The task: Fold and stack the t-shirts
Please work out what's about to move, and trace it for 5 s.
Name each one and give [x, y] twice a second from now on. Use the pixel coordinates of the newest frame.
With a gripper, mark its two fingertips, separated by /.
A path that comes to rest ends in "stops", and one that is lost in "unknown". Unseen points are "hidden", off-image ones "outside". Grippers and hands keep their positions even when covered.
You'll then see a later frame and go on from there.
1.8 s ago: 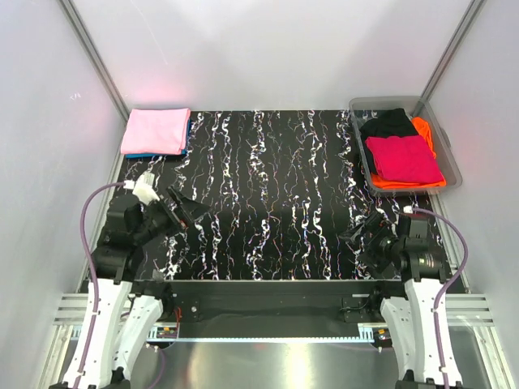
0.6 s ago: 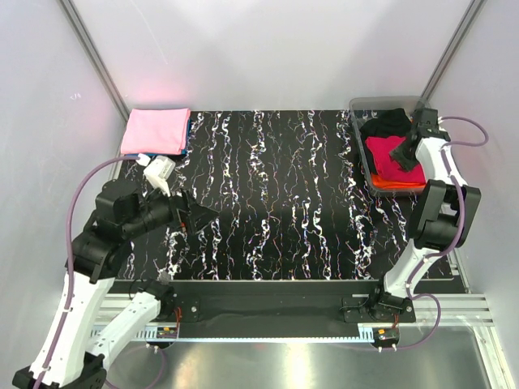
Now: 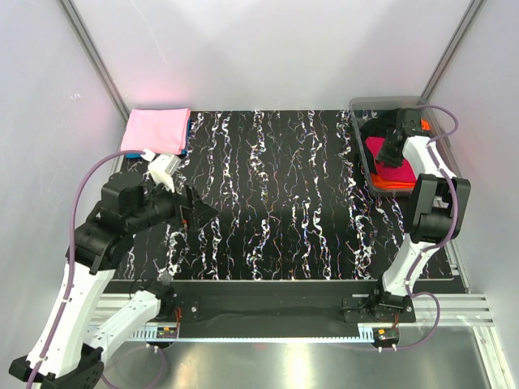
red t-shirt: [403, 160] [405, 138] [405, 110] [310, 171] [284, 231] [284, 237] [284, 237] [283, 237] [270, 214] [245, 172] [198, 159]
robot's left gripper: [195, 202]/[218, 210] [191, 203]/[216, 211] [189, 199]/[215, 208] [186, 192]/[214, 196] [210, 236]/[229, 237] [237, 249]/[253, 250] [234, 244]/[250, 242] [241, 245]/[250, 243] [246, 234]/[246, 234] [214, 132]/[214, 132] [140, 127]/[140, 127]
robot's right gripper: [378, 163]/[384, 165] [390, 160]/[390, 160] [421, 73]/[421, 73] [326, 102]/[326, 102] [322, 224]/[331, 232] [319, 233]/[329, 238] [294, 267]/[308, 271] [293, 269]/[302, 272] [294, 261]/[294, 261] [278, 144]/[278, 144] [233, 85]/[233, 85]

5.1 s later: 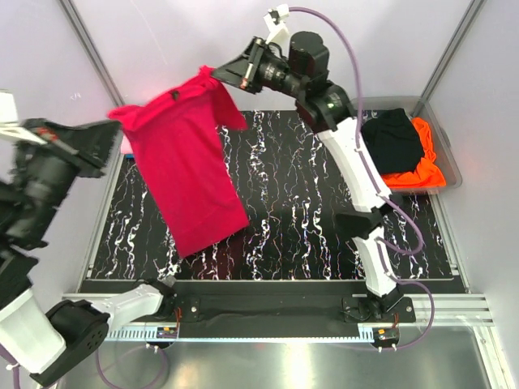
red t-shirt: [184, 160] [224, 173] [270, 207] [276, 200] [276, 199] [276, 199] [276, 199] [276, 199] [277, 199] [285, 203] [291, 216]
robot's left gripper: [113, 119]/[113, 119] [168, 138]/[168, 138] [294, 217]/[294, 217] [330, 229]/[333, 230] [238, 205]/[258, 205] [191, 218]/[208, 202] [190, 217]/[207, 204] [190, 229]/[207, 217] [188, 219]/[206, 207] [191, 231]/[207, 218] [199, 248]/[212, 236]
robot's right gripper: [213, 74]/[213, 74] [261, 83]/[261, 83] [331, 168]/[331, 168] [341, 157]/[341, 157] [342, 155]/[355, 161] [307, 203]/[321, 207] [303, 246]/[315, 254] [302, 241]/[306, 248] [319, 245]/[319, 245] [369, 237]/[369, 237] [379, 238]/[379, 238]

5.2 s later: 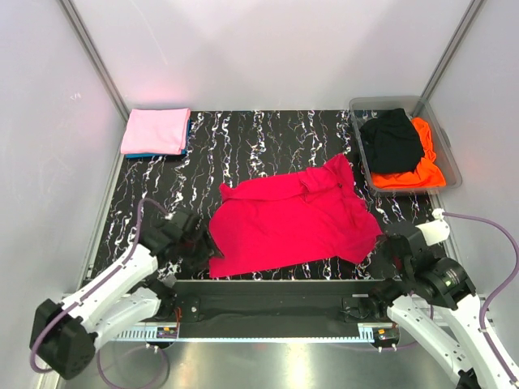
red t-shirt: [293, 220] [293, 220] [293, 220] [293, 220] [293, 220] [293, 220] [285, 212] [258, 180] [271, 167] [270, 184] [258, 200]
robot's left gripper: [209, 265]/[222, 255] [205, 280]/[215, 272] [206, 281]/[214, 274] [208, 276]/[214, 271] [207, 277]/[213, 272] [209, 276]/[213, 273] [210, 237]/[210, 237] [150, 128]/[150, 128] [69, 95]/[69, 95] [32, 108]/[32, 108] [28, 111]/[28, 111]
robot's right gripper: [379, 237]/[379, 237] [376, 236]/[376, 236] [377, 236]/[377, 236] [377, 236]/[377, 236] [377, 236]/[377, 236] [377, 236]/[377, 236] [372, 229]/[372, 229] [395, 119]/[395, 119] [463, 51]/[463, 51] [503, 68]/[503, 68] [495, 69]/[495, 69]

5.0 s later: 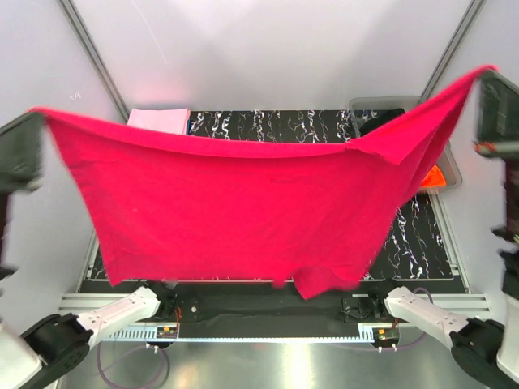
red t-shirt: [257, 199] [270, 217] [261, 213] [261, 204] [254, 154] [258, 141] [275, 174] [270, 207] [259, 203] [260, 204] [261, 208]
robot's left gripper: [43, 106]/[43, 106] [156, 150]/[156, 150] [167, 166]/[167, 166] [162, 163]/[162, 163] [132, 83]/[132, 83] [50, 80]/[50, 80] [46, 84]/[46, 84] [147, 146]/[147, 146] [155, 168]/[155, 168] [155, 168]/[155, 168] [155, 184]/[155, 184]
robot's right gripper: [483, 63]/[483, 63] [324, 86]/[324, 86] [309, 121]/[309, 121] [328, 122]/[328, 122] [361, 59]/[361, 59] [463, 36]/[463, 36] [493, 23]/[493, 23] [341, 80]/[341, 80] [311, 116]/[311, 116] [317, 120]/[317, 120] [326, 140]/[326, 140]

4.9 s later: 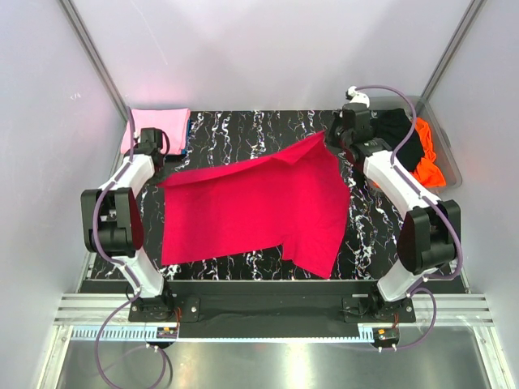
robot's left gripper: [155, 183]/[155, 183] [160, 194]/[160, 194] [161, 199]/[161, 199] [162, 203]/[162, 203] [151, 200]/[165, 194] [165, 189]/[177, 184] [167, 193]/[179, 187] [166, 193]/[178, 187] [165, 193]/[177, 186] [159, 188]/[175, 179] [208, 212]/[223, 206]
robot's right gripper: [326, 134]/[326, 134] [329, 154]/[329, 154] [331, 164]/[331, 164] [333, 168]/[333, 168] [330, 187]/[338, 190] [323, 154]/[332, 155] [321, 147]/[330, 148] [326, 152]/[328, 153] [334, 150]/[337, 150] [334, 146]/[347, 149] [299, 195]/[302, 195]

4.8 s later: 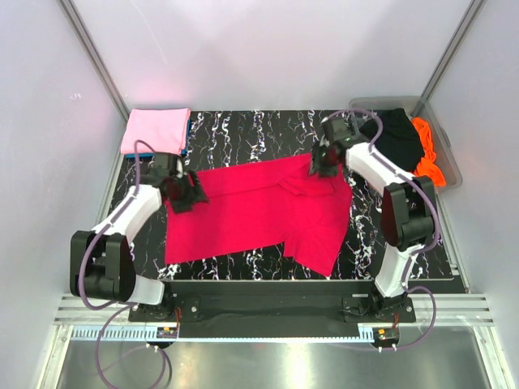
robot's left gripper: [192, 208]/[207, 201] [213, 210]/[227, 203] [213, 211]/[228, 204] [227, 207]/[241, 200] [275, 193]/[282, 187] [285, 196]/[292, 189] [287, 195]/[293, 189] [284, 197]/[293, 189] [283, 197]/[290, 191] [280, 198]/[289, 192] [265, 185]/[276, 178]
robot's right gripper: [309, 175]/[318, 177] [297, 198]/[299, 199] [296, 182]/[298, 183] [297, 170]/[304, 171] [326, 166]/[333, 168] [331, 185]/[335, 186] [329, 192]/[334, 194] [329, 192]/[334, 193] [330, 192]/[330, 192] [331, 194]/[331, 194] [333, 199]/[333, 199]

